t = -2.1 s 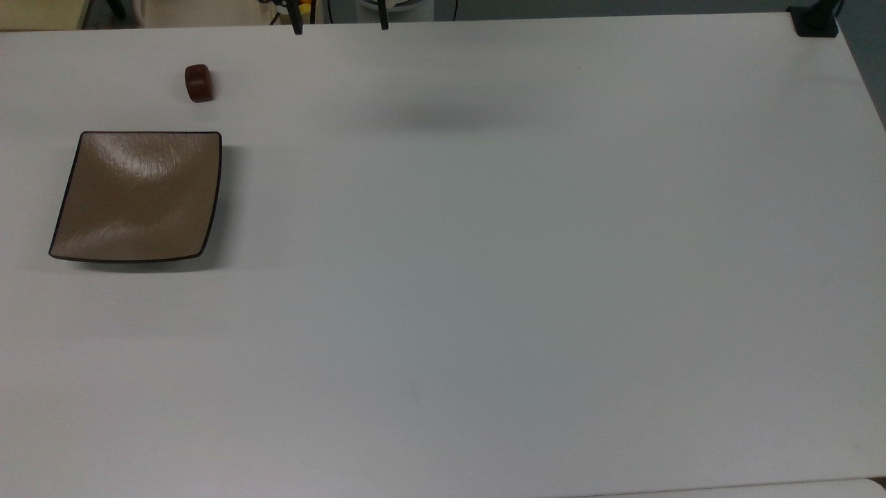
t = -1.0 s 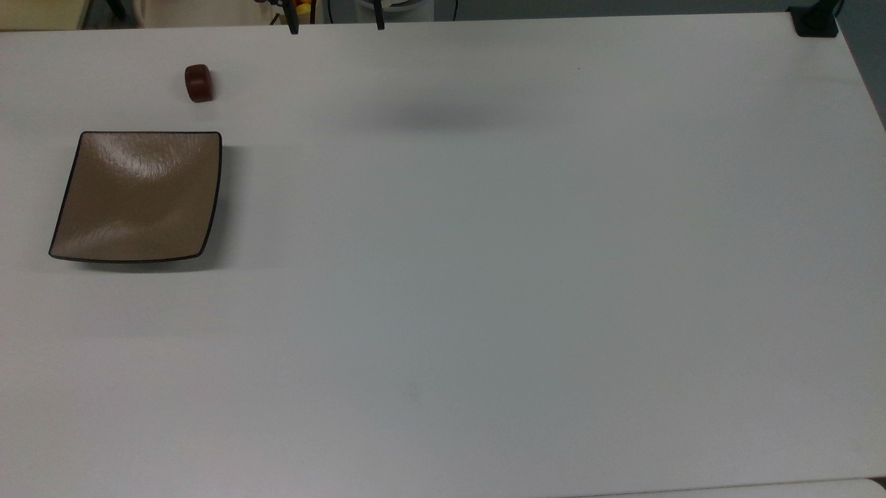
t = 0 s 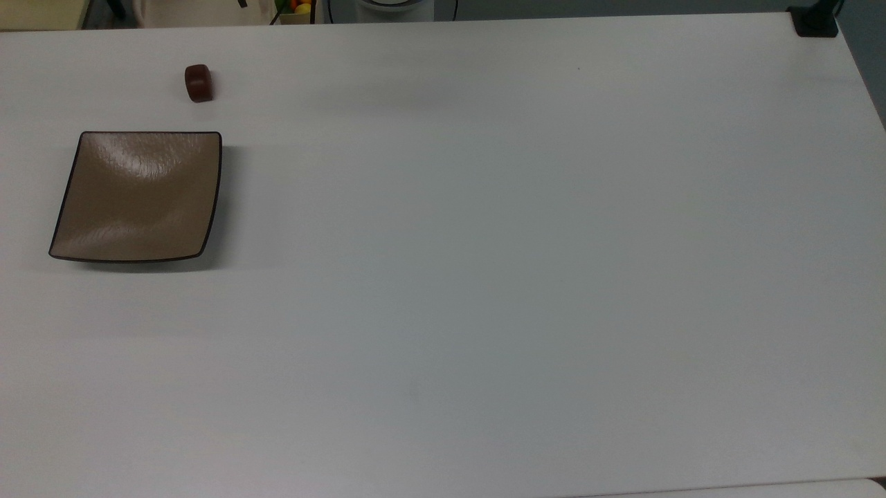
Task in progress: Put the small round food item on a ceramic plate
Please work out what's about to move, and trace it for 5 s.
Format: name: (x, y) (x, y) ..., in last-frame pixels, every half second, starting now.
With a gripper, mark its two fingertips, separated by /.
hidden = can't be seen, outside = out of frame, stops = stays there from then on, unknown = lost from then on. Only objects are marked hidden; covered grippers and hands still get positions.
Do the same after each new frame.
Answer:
small dark brown round food item: (199, 83) (199, 83) (199, 83) (199, 83) (199, 83) (199, 83) (199, 83) (199, 83) (202, 83) (202, 83) (190, 66)
gripper: outside outside (180, 3)/outside (180, 35)/(245, 25) (179, 56)/(239, 48) (182, 69)/(239, 60) (172, 79)/(227, 68) (180, 96)/(233, 84) (195, 99)/(225, 92) (204, 98)/(217, 95) (193, 83)/(206, 80)

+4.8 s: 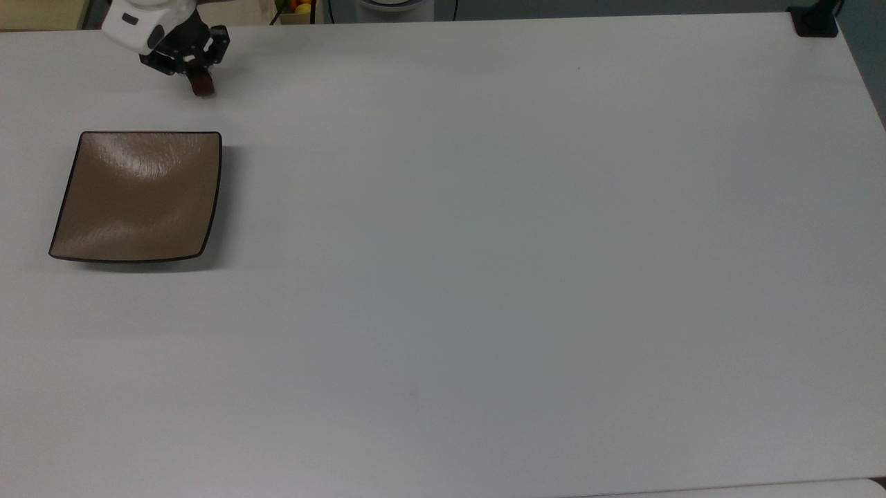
small dark brown round food item: (199, 79) (174, 43) (160, 22) (138, 72) (127, 123) (133, 166) (136, 185) (141, 195) stops
gripper: (201, 93)/(214, 90) (174, 54)/(188, 50) (155, 24)/(173, 21) (135, 68)/(155, 67) (119, 129)/(140, 129) (128, 172)/(148, 173) (132, 195)/(152, 196) (112, 191)/(164, 193) (91, 141)/(160, 142) outside outside

